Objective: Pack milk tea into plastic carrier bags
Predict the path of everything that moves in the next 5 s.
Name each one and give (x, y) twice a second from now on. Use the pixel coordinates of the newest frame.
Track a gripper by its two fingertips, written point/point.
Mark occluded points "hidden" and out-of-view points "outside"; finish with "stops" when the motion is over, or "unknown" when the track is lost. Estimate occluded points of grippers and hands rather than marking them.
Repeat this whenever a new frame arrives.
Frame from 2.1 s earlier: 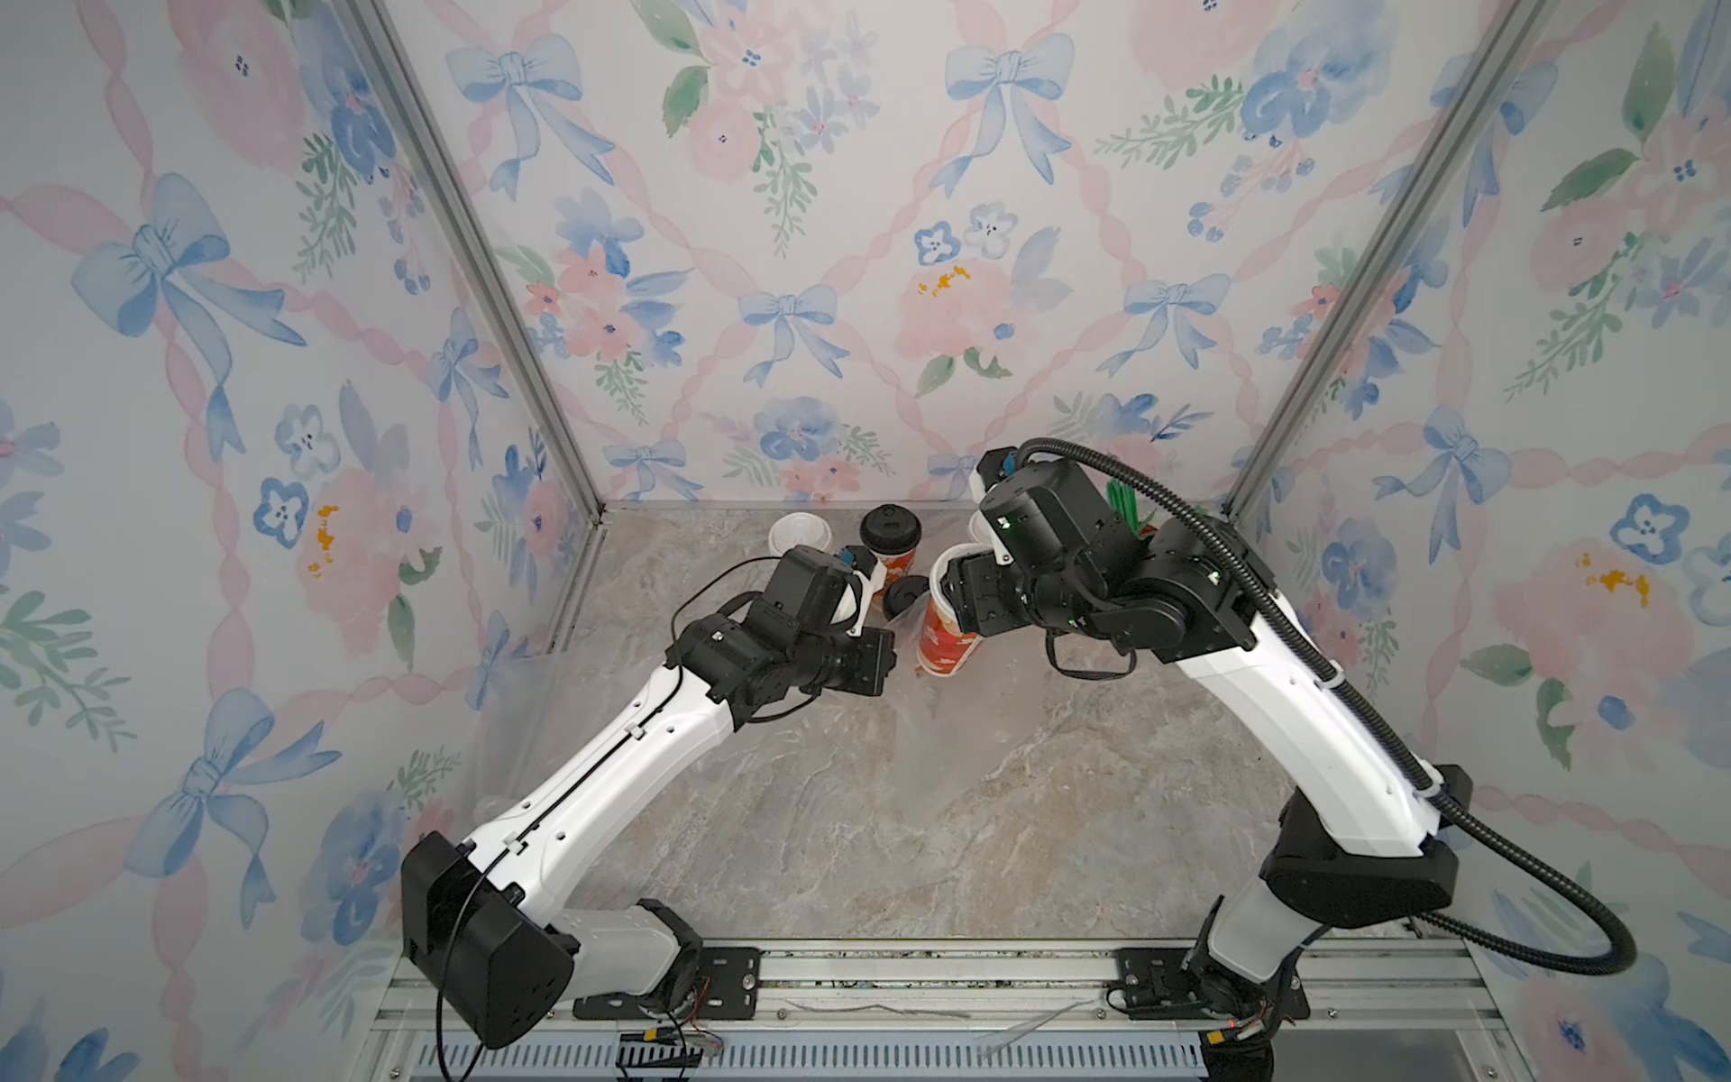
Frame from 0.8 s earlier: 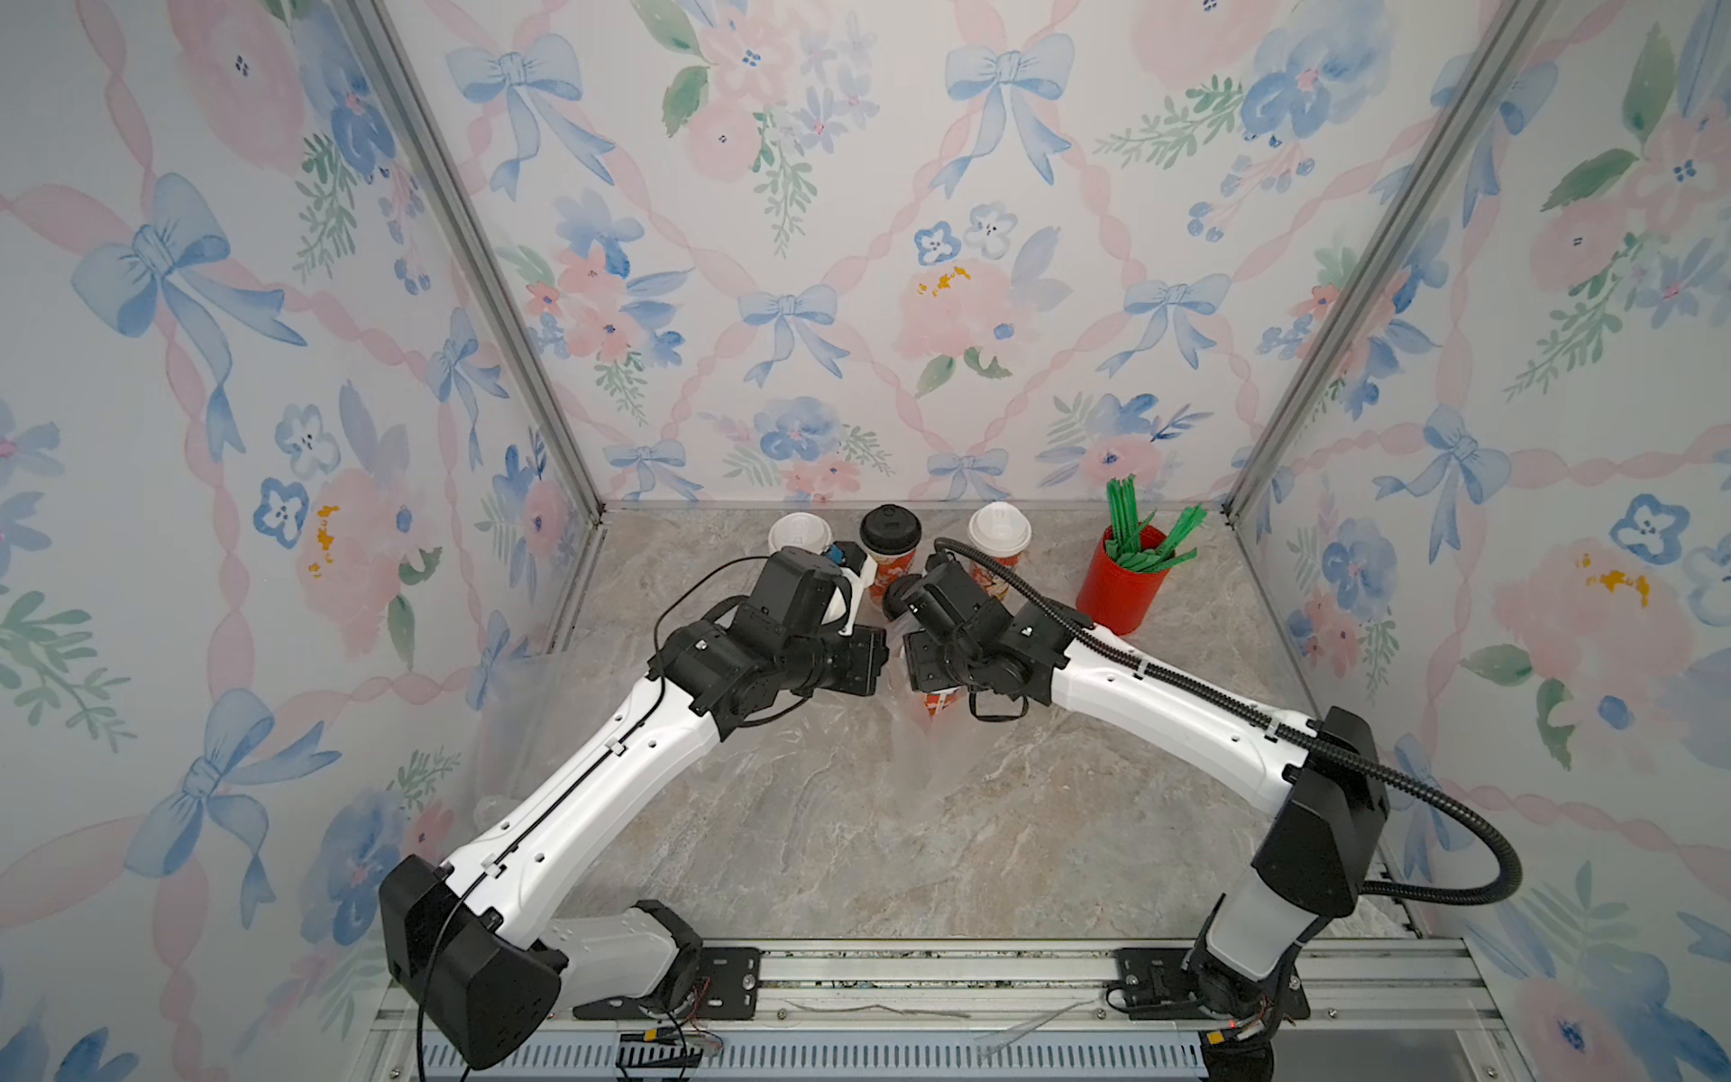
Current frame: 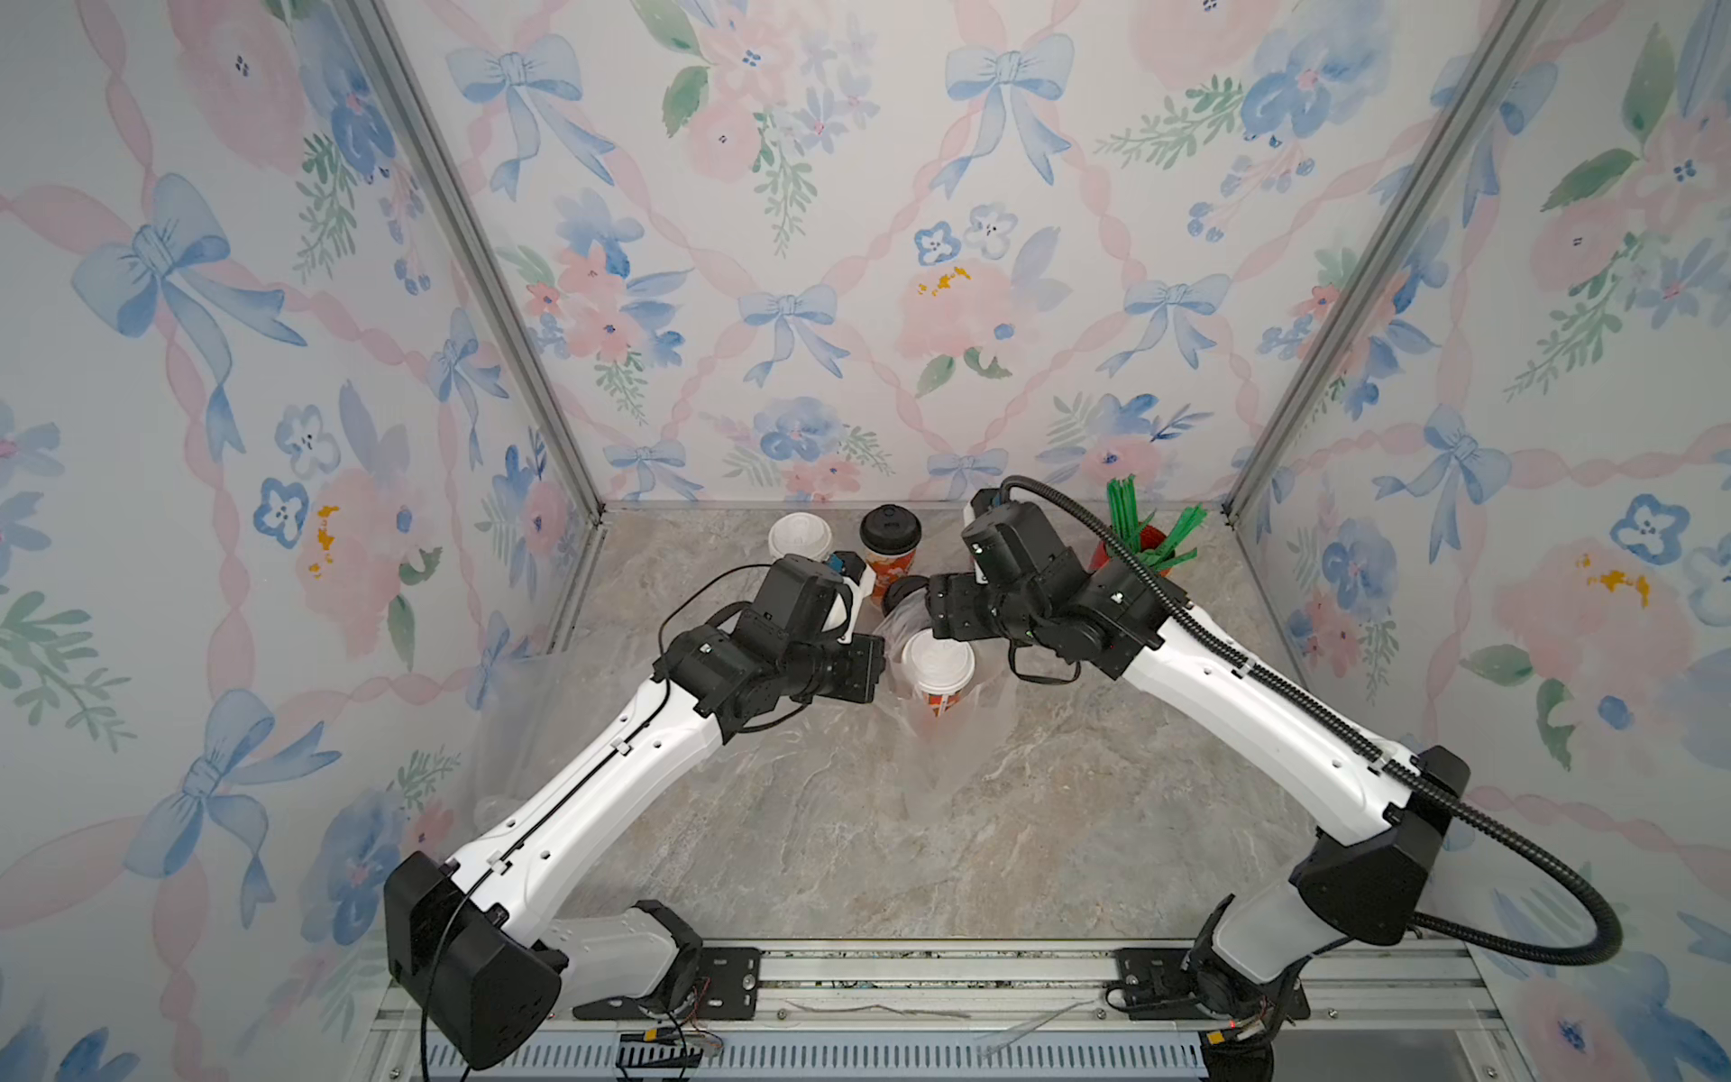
red milk tea cup with white lid: hidden hidden (995, 555) (995, 555) (996, 555) (997, 558) (1006, 563) (1043, 578) (1038, 588) (1006, 593) (979, 629)
robot's left gripper: (884, 665)/(884, 665) (883, 667)/(883, 667) (873, 673)/(873, 673) (873, 673)/(873, 673) (873, 673)/(873, 673) (873, 673)/(873, 673) (860, 672)/(887, 674) (863, 679)/(897, 684) (875, 703)/(908, 711) (895, 720)/(899, 722) (897, 721)/(897, 721)
robot's right gripper: (932, 597)/(992, 592) (997, 534)/(1051, 535) (981, 517)/(1033, 516) (977, 515)/(1027, 513) (978, 521)/(1026, 519) (978, 526)/(1024, 525) (990, 534)/(1033, 532) (1035, 539)/(1084, 537) (1058, 571)/(1114, 565) (1026, 557)/(1084, 545) (966, 617)/(1021, 597)

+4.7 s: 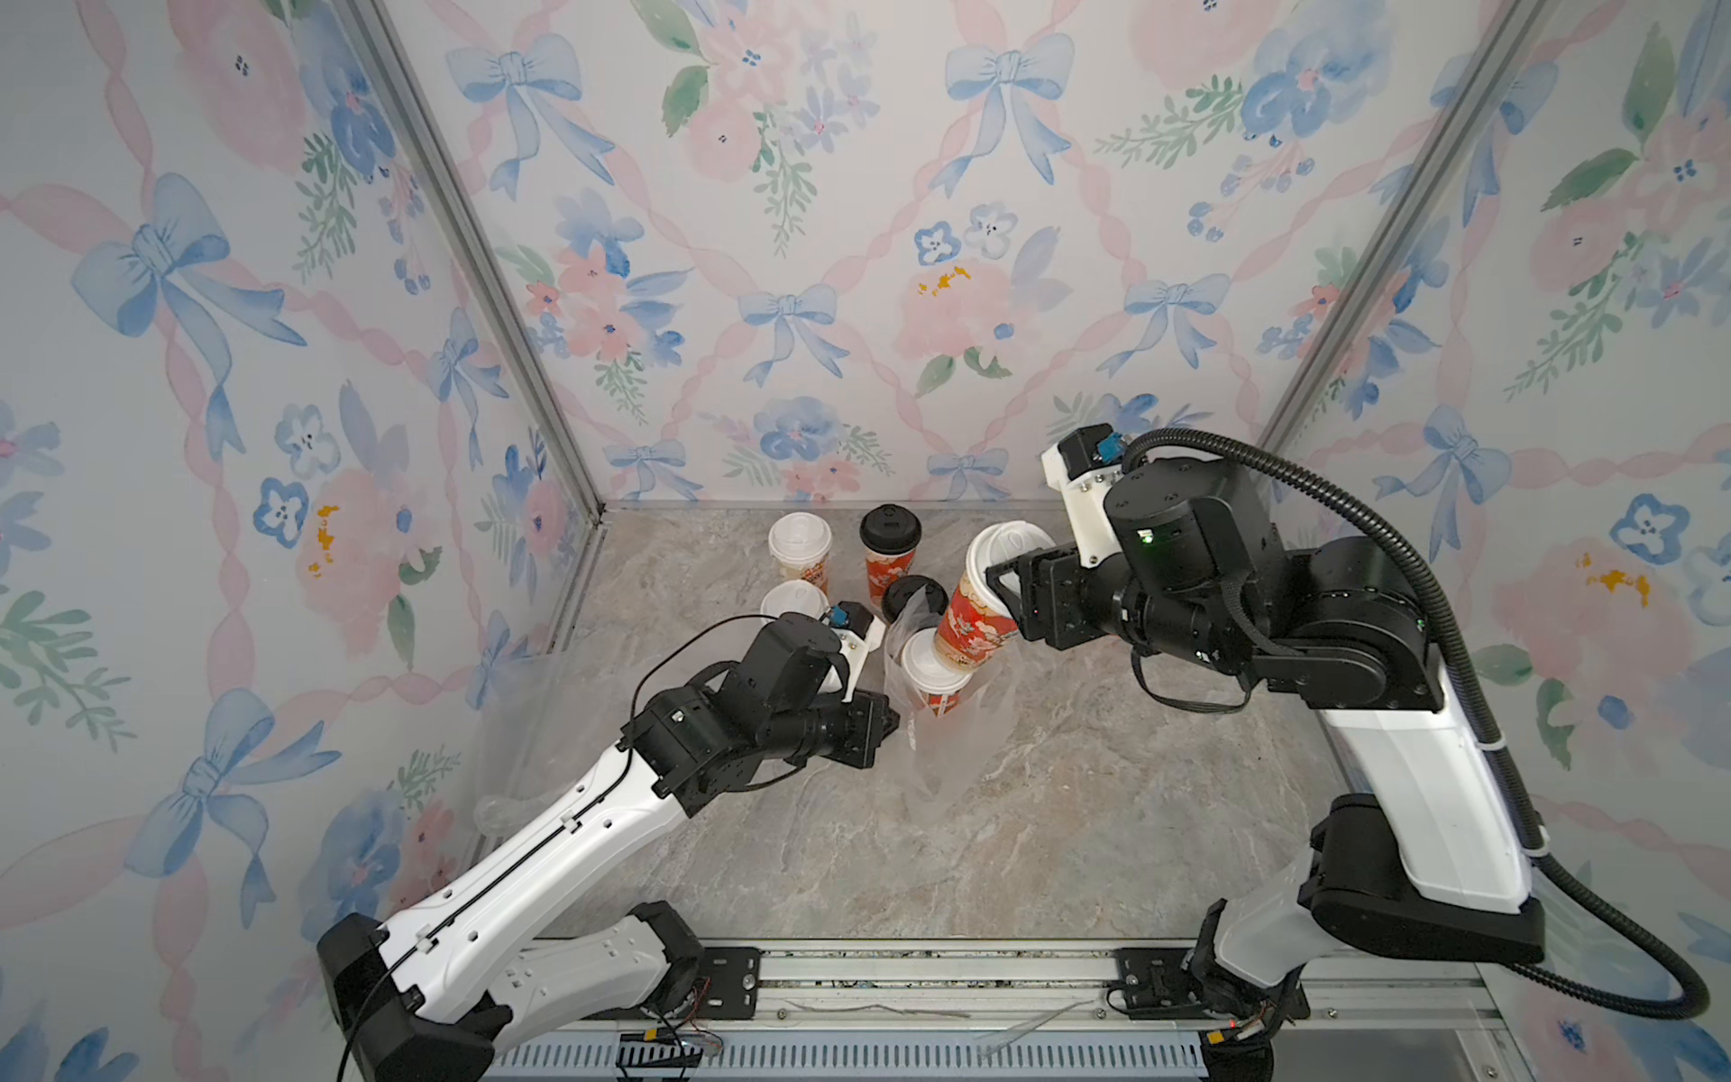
red milk tea cup with white lid: (993, 595) (970, 651) (947, 708) (929, 747) (917, 754) (908, 755) (906, 755) (912, 756) (923, 757) (938, 766) (948, 775)
clear plastic carrier bag: (939, 690) (933, 695) (928, 700) (922, 706) (918, 710) (915, 711) (914, 711) (920, 714) (929, 719) (943, 726) (953, 732)
robot's right gripper: (994, 575)/(1051, 558) (947, 646)/(1001, 625) (928, 691)/(979, 673) (916, 724)/(963, 707) (910, 735)/(956, 719) (906, 728)/(968, 707) (975, 714)/(1035, 710) (957, 778)/(984, 777) (971, 747)/(971, 747) (988, 742)/(988, 742) (980, 744)/(1021, 740)

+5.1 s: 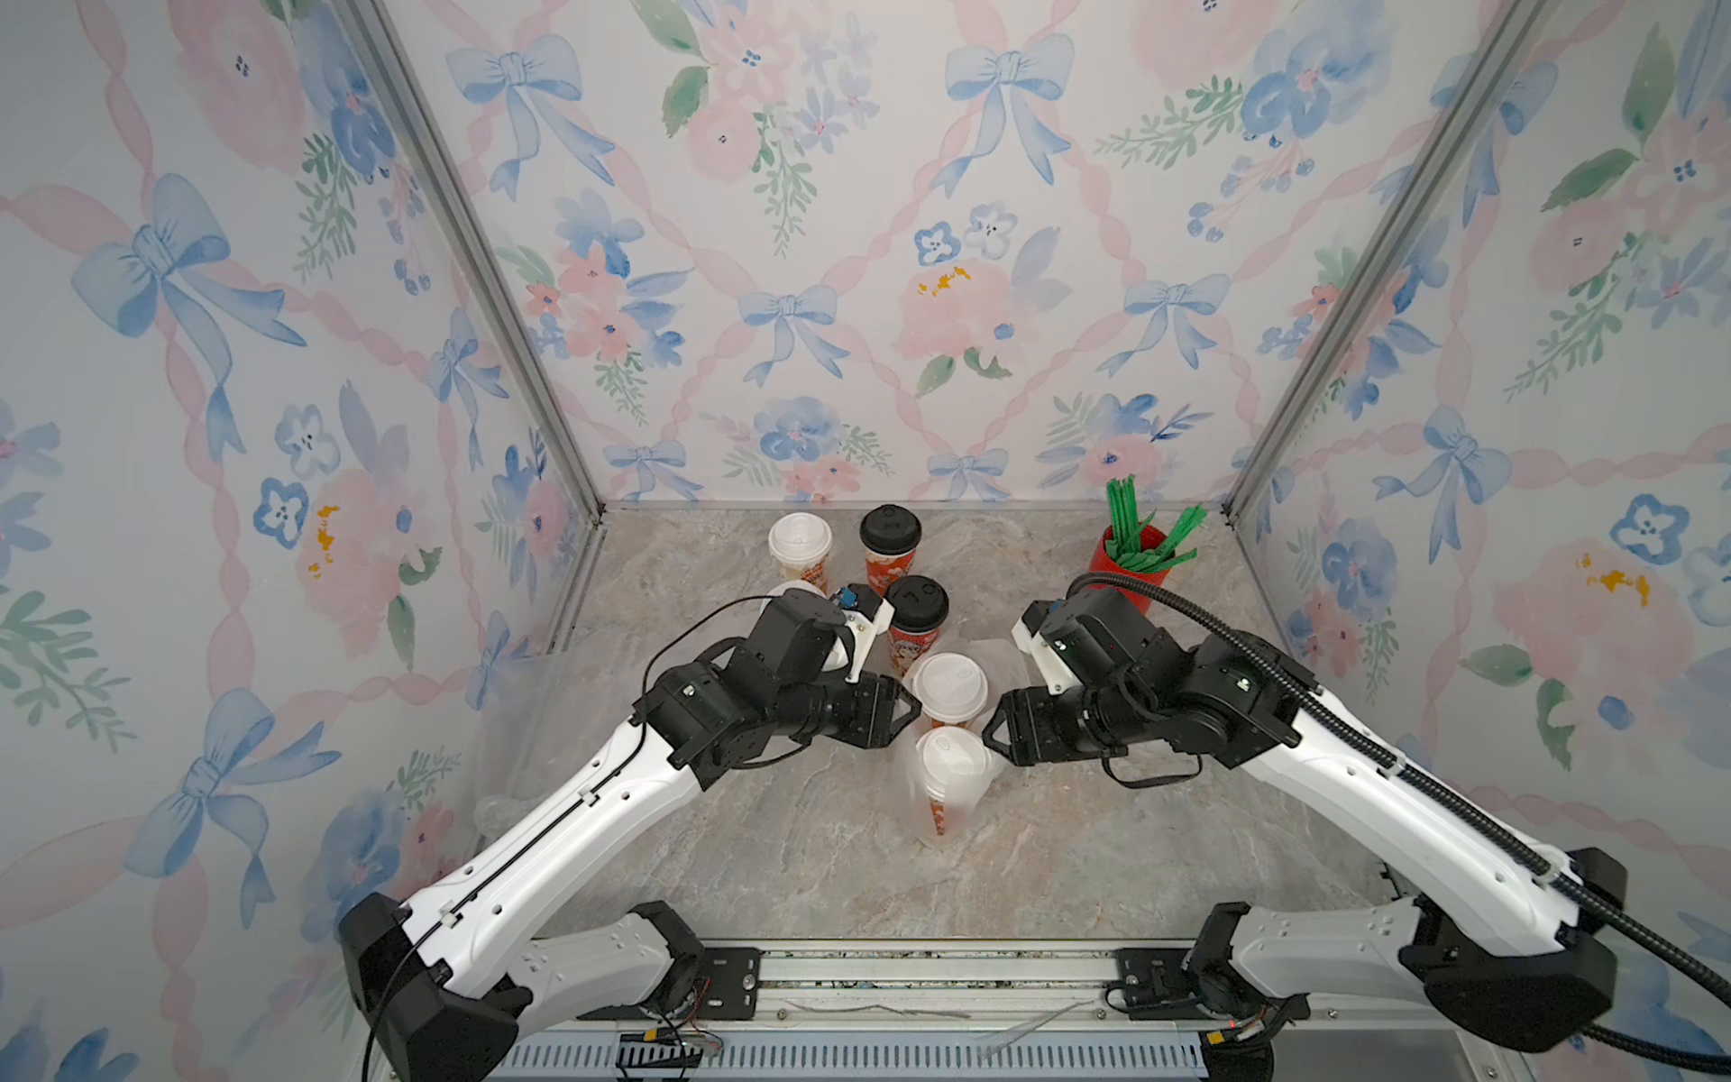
green wrapped straw: (1139, 560) (1139, 560) (1139, 560) (1138, 560) (1136, 546) (1133, 527) (1073, 546) (1020, 580) (993, 610) (966, 640) (952, 665)
robot's left gripper: (888, 701)/(920, 709) (891, 655)/(924, 664) (892, 639)/(908, 643) (892, 638)/(908, 642) (890, 637)/(910, 643) (890, 632)/(913, 638) (898, 625)/(916, 630) (914, 626)/(914, 626) stops
robot's right gripper: (988, 736)/(1033, 732) (1064, 624)/(1113, 630) (1148, 538)/(1178, 546) (1134, 517)/(1152, 521) (1152, 501)/(1153, 501) (1185, 465)/(1185, 465) (1126, 492)/(1126, 492) (1030, 555)/(1031, 555) (985, 564)/(985, 564) (967, 600)/(967, 600) (944, 634)/(955, 630)

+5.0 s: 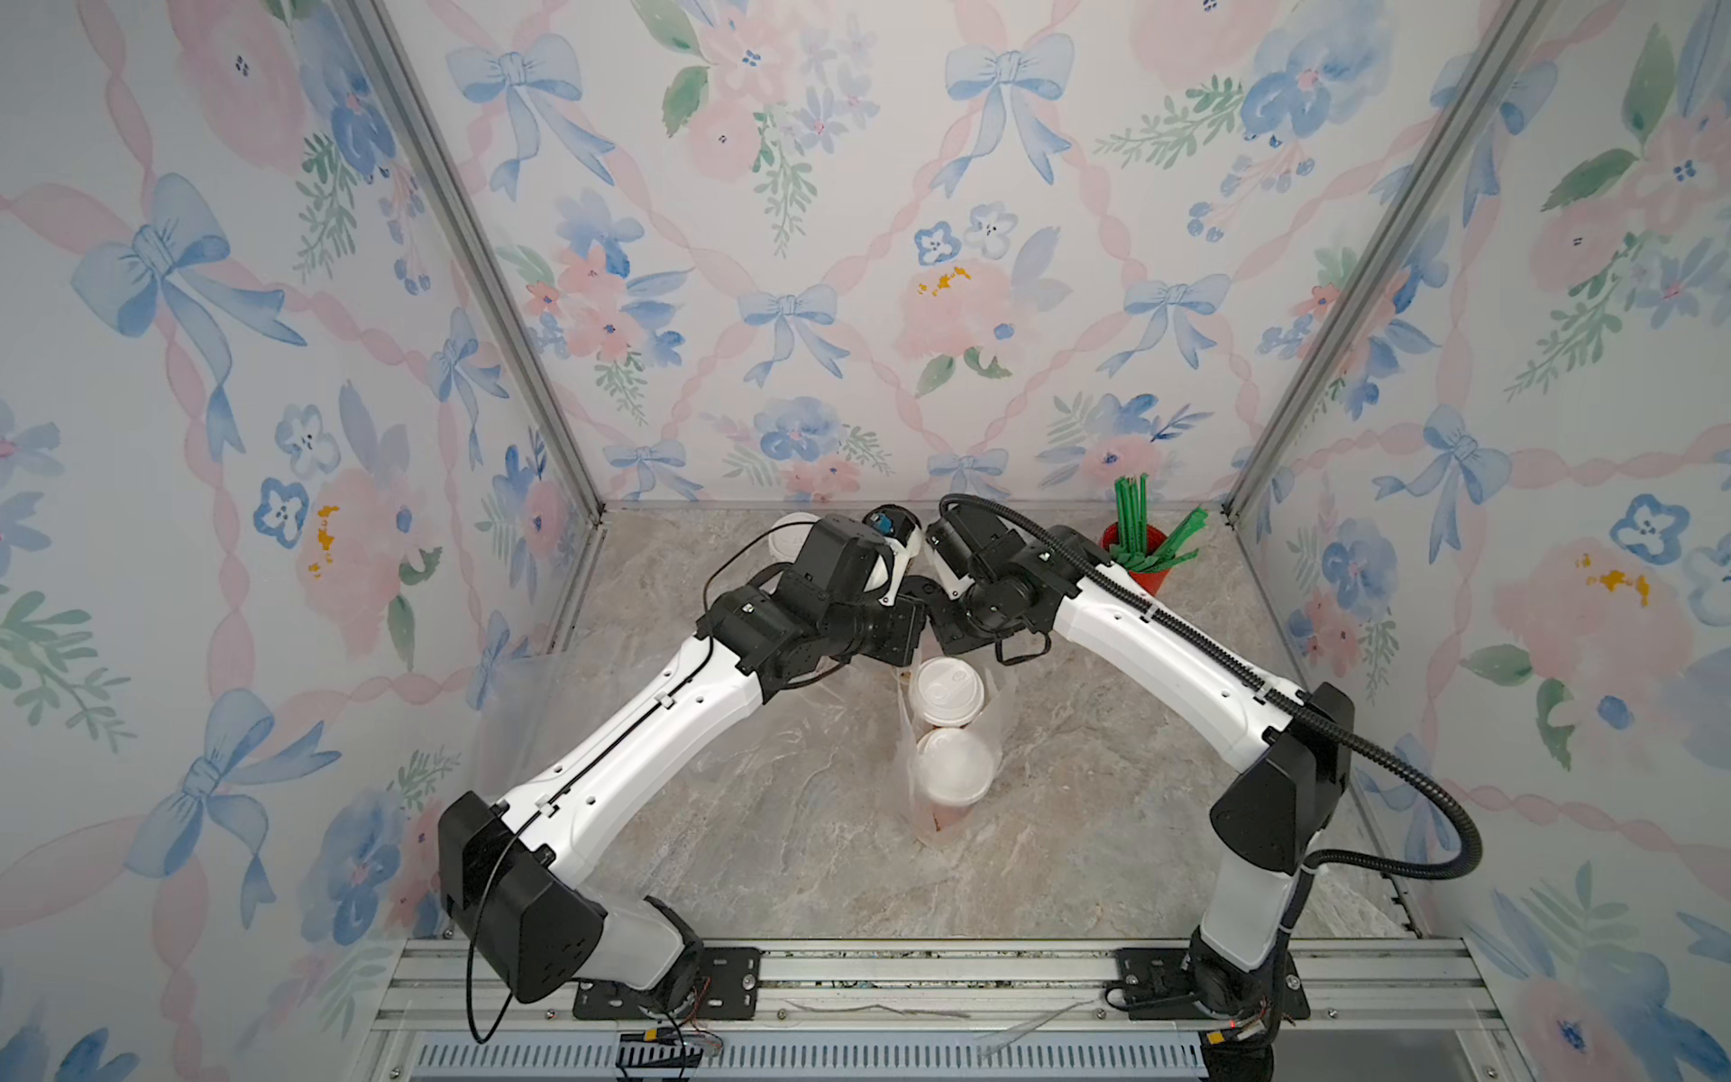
green wrapped straw: (1131, 546) hidden (1131, 546) (1131, 546) (1131, 546) (1135, 544) (1152, 519) (1138, 504) (1063, 554) (1025, 632) (986, 711)
robot's left gripper: (924, 623)/(924, 623) (912, 616)/(928, 621) (904, 640)/(922, 645) (904, 640)/(922, 645) (906, 641)/(923, 646) (907, 642)/(924, 647) (897, 636)/(919, 642) (891, 653)/(916, 660) (906, 723)/(934, 734) (909, 756)/(920, 760) (914, 758)/(914, 758)
robot's right gripper: (944, 634)/(955, 630) (974, 581)/(1002, 575) (1142, 521)/(1166, 526) (1138, 496)/(1158, 500) (1139, 488)/(1155, 491) (1149, 490)/(1152, 490) (1182, 446)/(1185, 446) (1174, 411)/(1176, 411) (1076, 498)/(1078, 497) (960, 610)/(962, 609) (985, 680)/(985, 680)

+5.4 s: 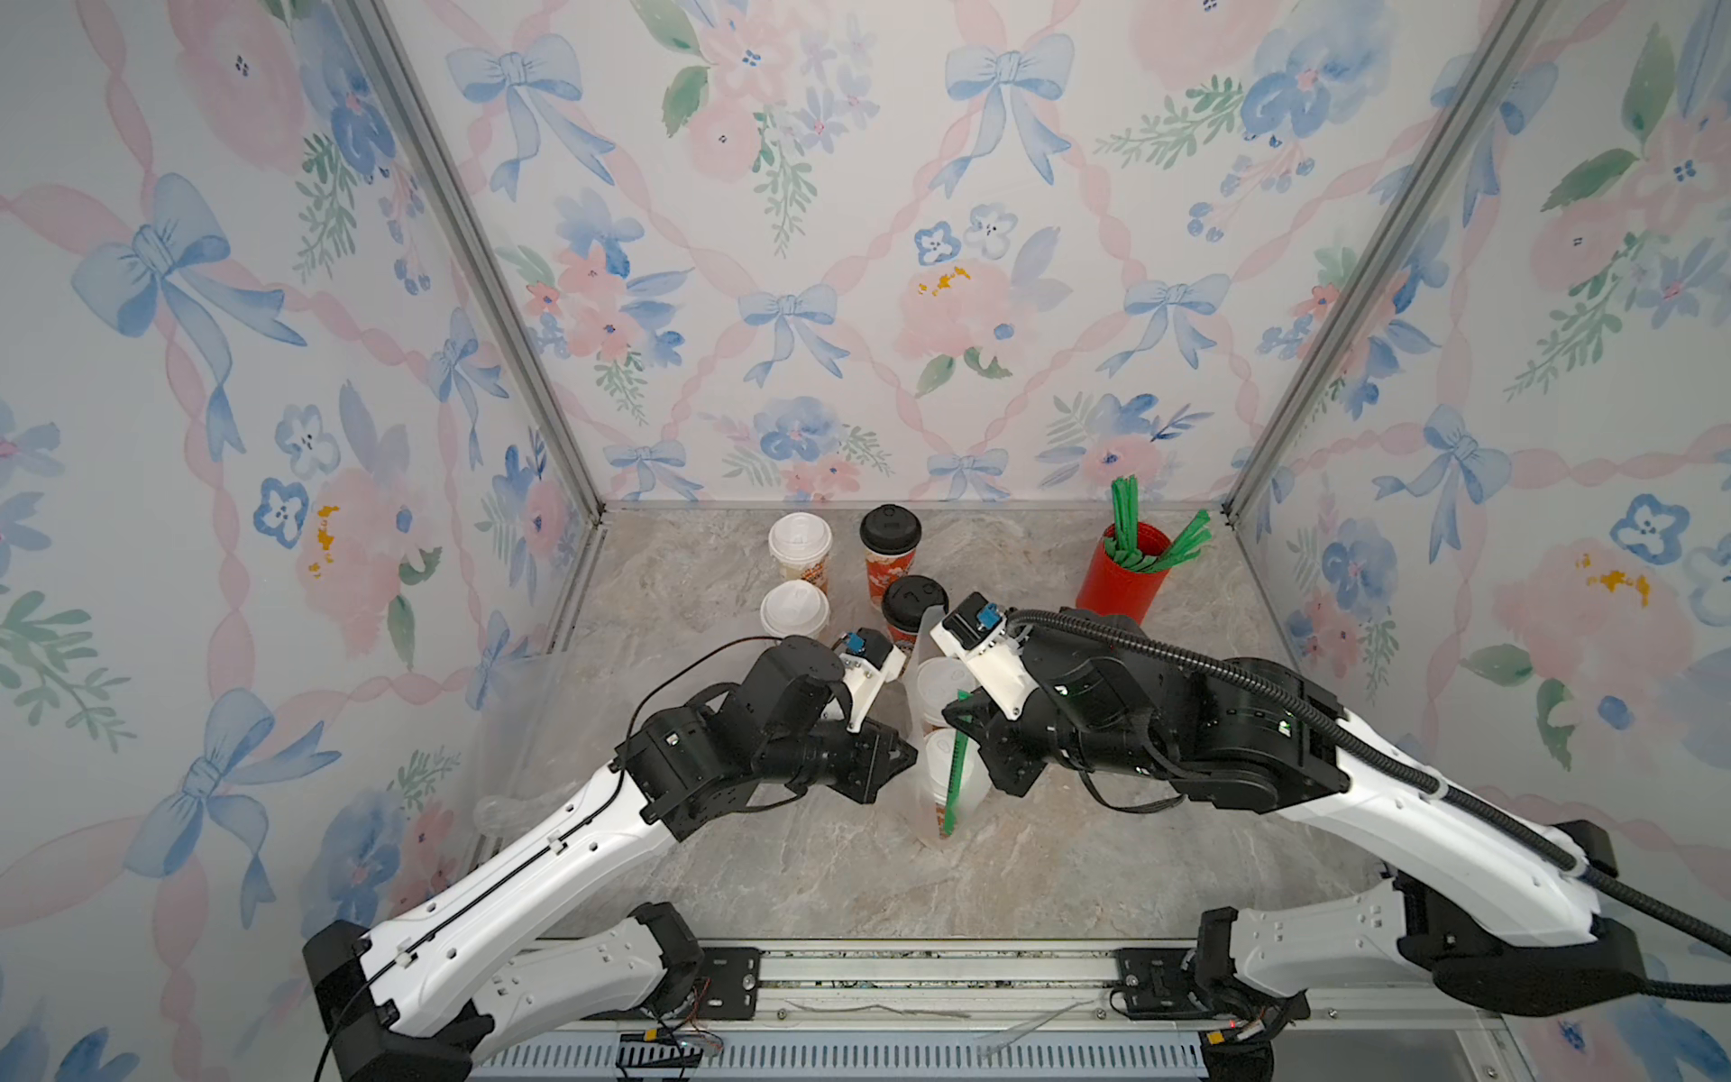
red milk tea cup with white lid: (947, 695) (947, 695) (947, 695) (947, 695) (947, 695) (947, 695) (947, 695) (947, 695) (947, 695) (957, 692) (971, 635)
red milk tea cup with white lid: (949, 776) (949, 776) (949, 776) (949, 776) (949, 776) (949, 776) (949, 775) (949, 774) (949, 774) (957, 763) (974, 698)
clear plastic carrier bag: (949, 722) (949, 722) (949, 722) (949, 722) (951, 723) (955, 725) (956, 725) (957, 725) (955, 725) (960, 720) (976, 659)
green wrapped straw: hidden hidden (952, 668) (952, 668) (951, 668) (949, 668) (948, 667) (947, 666) (947, 665) (957, 660) (971, 601)
green wrapped straw: (955, 774) (950, 785) (944, 796) (938, 803) (935, 802) (933, 801) (933, 801) (933, 801) (933, 801) (941, 784) (962, 718)
robot's left gripper: (915, 758)/(916, 758) (917, 754)/(917, 755) (917, 753)/(917, 753) (916, 753)/(917, 753) (907, 740)/(926, 746) (913, 691)/(947, 703) (905, 678)/(931, 688) (903, 676)/(929, 686) (915, 678)/(934, 685) (936, 664)/(936, 664) (958, 609)/(958, 609)
robot's right gripper: (947, 715)/(948, 713) (940, 748)/(942, 746) (927, 791)/(928, 788) (918, 806)/(932, 785) (952, 738)/(992, 709) (994, 695)/(1052, 694) (965, 697)/(1021, 685) (1028, 717)/(1054, 711) (997, 725)/(1015, 725) (1015, 690)/(1015, 690) (1066, 625)/(1066, 625)

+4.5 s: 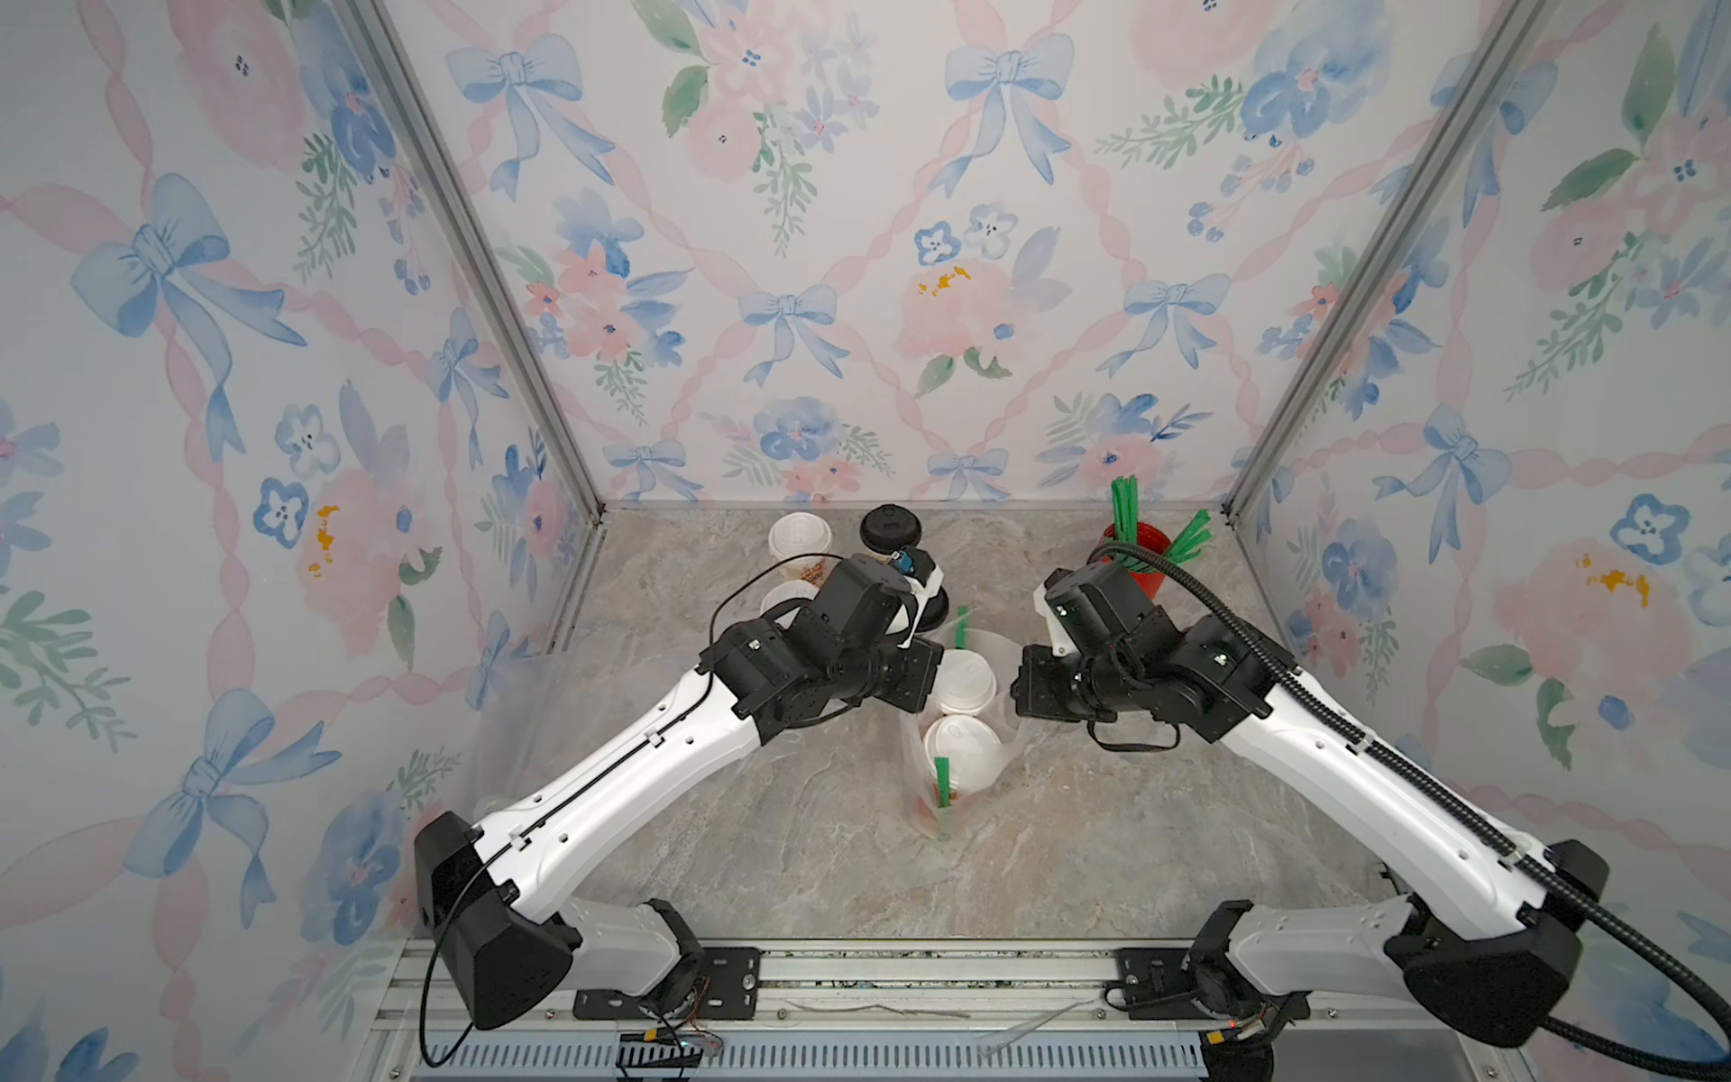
red milk tea cup with white lid: (957, 692) (971, 635) (984, 578) (995, 530) stops
red milk tea cup with white lid: (957, 763) (974, 698) (990, 633) (1003, 578) stops
clear plastic carrier bag: (960, 720) (976, 659) (991, 598) (1003, 546) stops
green wrapped straw: (957, 660) (971, 601) (984, 542) (995, 489) stops
green wrapped straw: (941, 784) (962, 718) (984, 651) (1000, 594) stops
robot's left gripper: (936, 664)/(936, 664) (958, 609)/(958, 609) (984, 526)/(985, 526) (976, 477)/(977, 477) (968, 466)/(969, 466) (967, 466)/(980, 470) (930, 471)/(953, 477) (841, 599)/(868, 605) (802, 721)/(839, 739) (795, 733)/(837, 759) (746, 734)/(796, 751)
robot's right gripper: (1015, 690)/(1015, 690) (1066, 625)/(1066, 625) (1078, 537)/(1079, 537) (1055, 480)/(1055, 480) (1057, 473)/(1057, 473) (1051, 473)/(1066, 477) (1060, 461)/(1088, 468) (1004, 559)/(1036, 561) (1029, 602)/(1062, 605) (1042, 607)/(1076, 611) (1041, 607)/(1075, 612)

